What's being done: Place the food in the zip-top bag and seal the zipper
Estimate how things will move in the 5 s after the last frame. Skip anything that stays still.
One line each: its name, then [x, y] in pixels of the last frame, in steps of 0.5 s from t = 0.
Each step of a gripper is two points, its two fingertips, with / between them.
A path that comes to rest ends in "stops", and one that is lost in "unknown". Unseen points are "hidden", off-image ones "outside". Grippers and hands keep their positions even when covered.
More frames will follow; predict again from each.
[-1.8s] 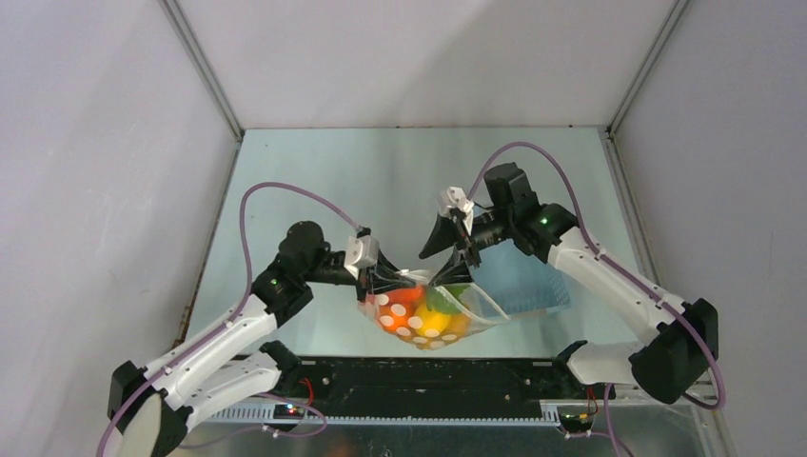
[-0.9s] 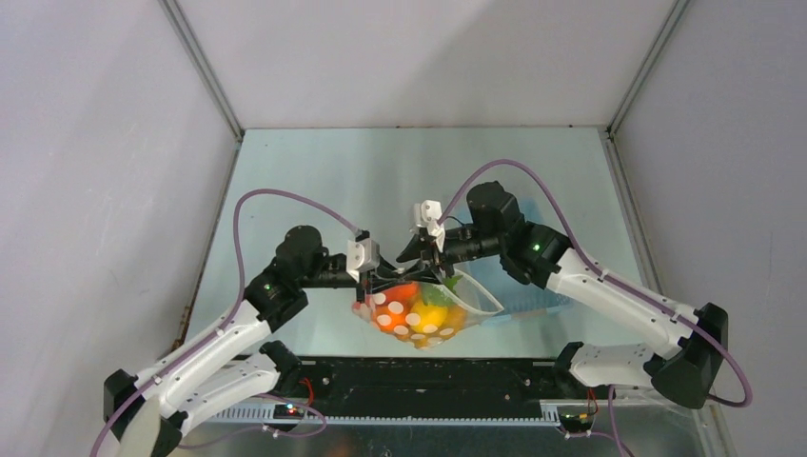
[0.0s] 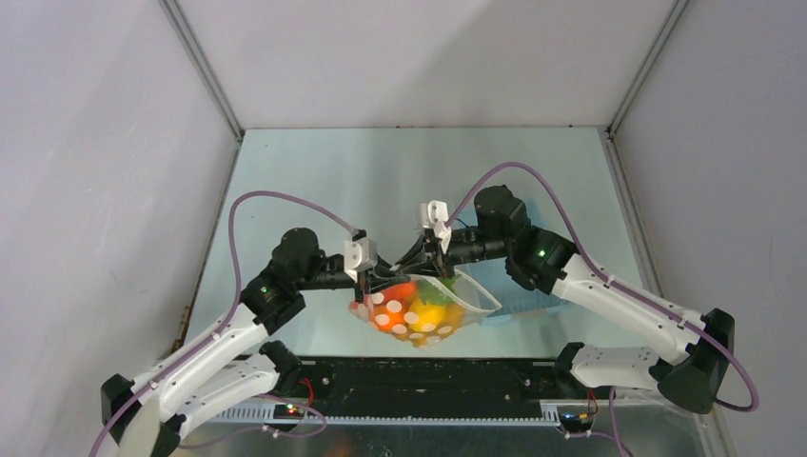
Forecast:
robot's right gripper: [396, 268]/[396, 267] [397, 267]/[397, 266] [400, 270]/[400, 266] [403, 267]/[403, 267] [411, 267]/[412, 266] [404, 267]/[405, 266] [403, 265]/[403, 264] [402, 259]/[403, 257] [405, 264]/[405, 263] [402, 267]/[402, 264] [415, 275]/[415, 272]

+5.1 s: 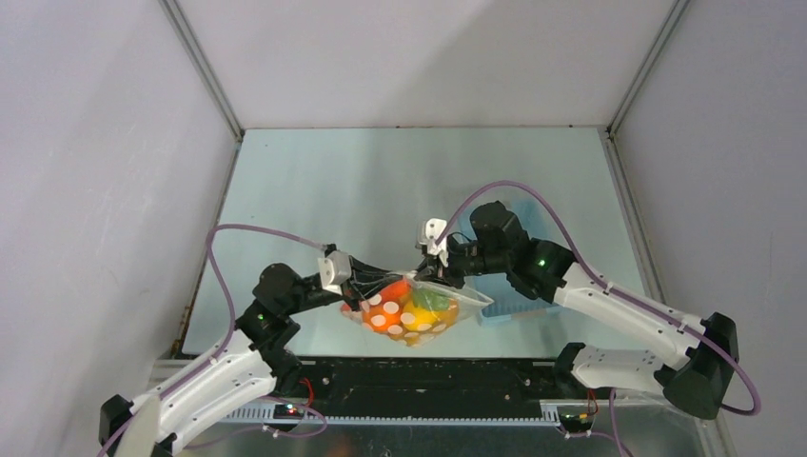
robot's left gripper: [402, 274]/[402, 274] [399, 272]/[399, 272] [391, 264]/[391, 264] [396, 246]/[409, 288] [417, 265]/[419, 289] [417, 286]/[417, 286] [416, 281]/[416, 281] [411, 279]/[411, 279] [410, 277]/[410, 277] [404, 273]/[404, 273] [397, 269]/[397, 269]
robot's right gripper: [416, 275]/[416, 272] [421, 273]/[422, 271] [439, 281]/[439, 279] [430, 273]/[430, 270] [425, 277]/[424, 274] [426, 289]/[423, 261] [419, 283]/[419, 265] [415, 277]/[416, 266] [411, 272]/[411, 269] [419, 269]/[419, 266] [447, 264]/[448, 261]

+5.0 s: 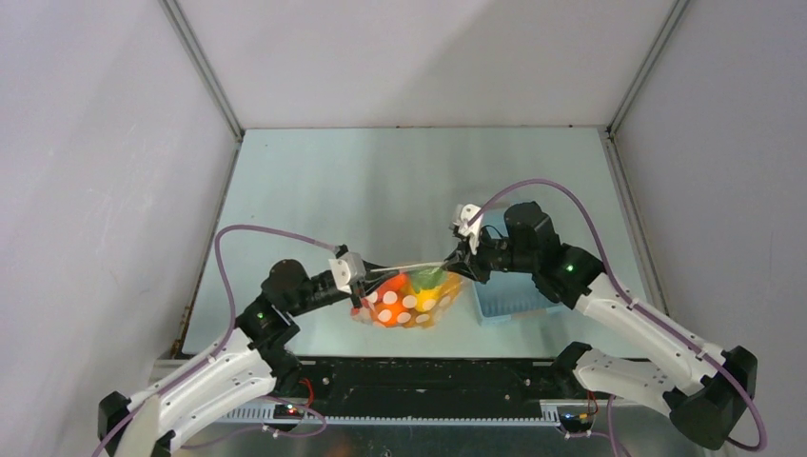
polka-dot zip-top bag of food: [407, 294] [411, 293] [415, 292] [416, 289] [415, 285] [413, 286] [410, 283] [407, 276] [405, 272] [387, 248] [347, 227]
robot's left gripper: [398, 269]/[398, 269] [393, 264]/[393, 264] [388, 262]/[388, 262] [386, 260]/[386, 260] [383, 256]/[383, 256] [386, 258]/[386, 258] [387, 254]/[387, 254] [379, 242]/[379, 242] [372, 233]/[372, 233] [359, 223]/[359, 223] [293, 202]/[294, 202]
robot's right gripper: [445, 264]/[445, 262] [462, 262]/[463, 260] [472, 264]/[473, 262] [487, 264]/[489, 261] [496, 267]/[500, 262] [478, 262]/[488, 242] [473, 265]/[476, 255] [473, 265]/[474, 263] [473, 266]/[474, 264] [466, 250]/[488, 219] [501, 214]/[540, 202]

